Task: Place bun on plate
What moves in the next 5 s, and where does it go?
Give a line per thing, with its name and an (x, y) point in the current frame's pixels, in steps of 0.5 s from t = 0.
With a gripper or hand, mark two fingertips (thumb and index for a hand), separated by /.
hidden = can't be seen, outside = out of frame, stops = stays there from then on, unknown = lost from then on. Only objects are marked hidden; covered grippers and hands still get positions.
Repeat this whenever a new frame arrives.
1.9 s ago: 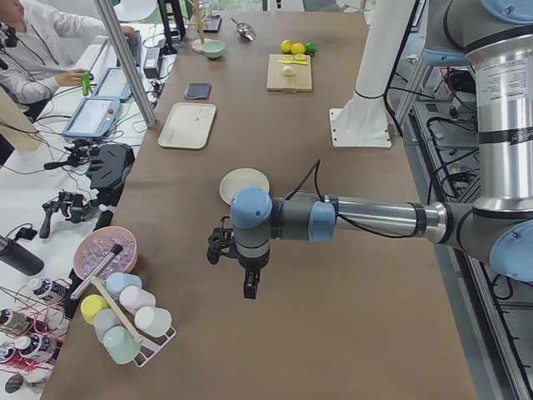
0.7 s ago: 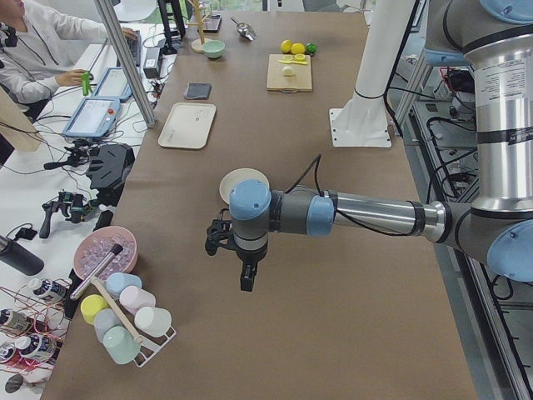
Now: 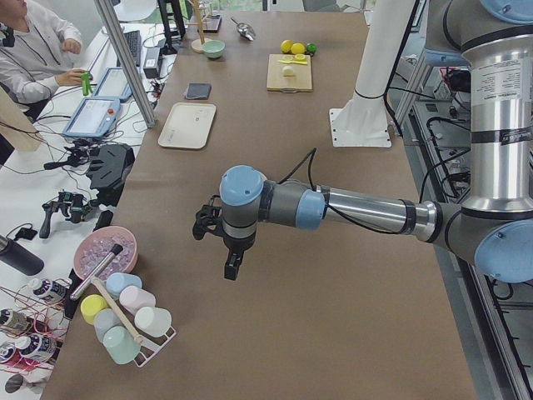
round cream plate: (244, 187) hidden hidden hidden (244, 187) (245, 187) (245, 183) (243, 160) (242, 139) (255, 127) (260, 123)
hand on the left: (87, 72)/(92, 77) (86, 72)/(92, 77) (65, 54)/(68, 56) (42, 35)/(43, 33) (22, 19)/(19, 14) (19, 21)/(13, 15) (17, 23)/(8, 17) stops
hand on the right: (65, 44)/(62, 49) (48, 61)/(44, 66) outside outside outside outside outside outside outside outside outside
robot's left gripper: (230, 273)/(240, 246) (201, 255)/(214, 229) (200, 243)/(213, 219) (216, 230)/(225, 208) (234, 225)/(240, 204) (246, 216)/(250, 196) (247, 211)/(250, 196) (244, 187)/(244, 186) (240, 162)/(240, 161) (253, 138)/(253, 138) (261, 135)/(261, 133)
robot's right gripper: (275, 3)/outside (267, 1)/outside (266, 5)/outside (263, 25)/(262, 18) (264, 44)/(265, 37) (265, 50)/(266, 43) stops

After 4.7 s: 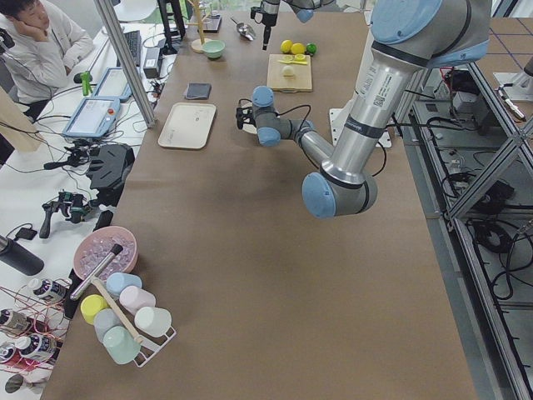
pale bun: (288, 71) (288, 71) (288, 71) (288, 71) (288, 71) (286, 75) (281, 80) (273, 93) (267, 109) (261, 122) (260, 125)
robot's left gripper: (259, 135)/(259, 135) (260, 137)/(260, 129) (241, 145)/(241, 127) (216, 162)/(220, 142) (213, 164)/(217, 144) (212, 166)/(216, 146) (189, 191)/(197, 169) (173, 262)/(187, 236) (188, 294)/(200, 263) (190, 296)/(201, 265) (192, 298)/(203, 267)
robot's right gripper: (266, 50)/(266, 43) (266, 52)/(268, 45) (272, 63)/(274, 56) (284, 73)/(284, 64) (289, 74)/(289, 67) (287, 75)/(287, 73) (280, 82)/(280, 82) (272, 93)/(273, 92) (264, 115)/(264, 113) (261, 124)/(264, 117) (256, 121)/(261, 111)

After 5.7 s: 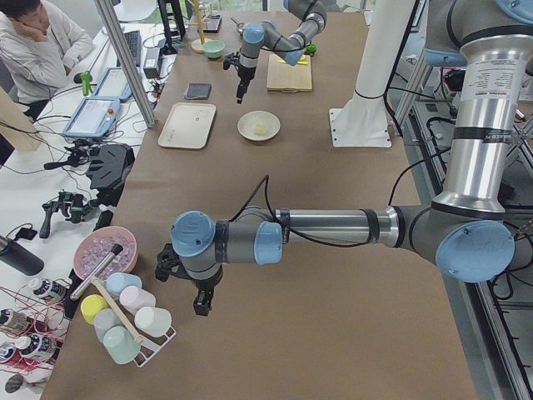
robot's left gripper: (210, 301)/(216, 269) (210, 284)/(213, 254) (211, 274)/(212, 245) (218, 282)/(219, 254) (218, 282)/(220, 254) (218, 283)/(220, 255) (218, 283)/(220, 254) (218, 283)/(220, 254) (219, 284)/(221, 256) (220, 288)/(222, 260) (221, 290)/(222, 262)
robot's right gripper: (236, 93)/(241, 83) (236, 63)/(239, 54) (245, 34)/(247, 27) (264, 18)/(263, 11) (274, 16)/(275, 9) (273, 8)/(275, 1) stops

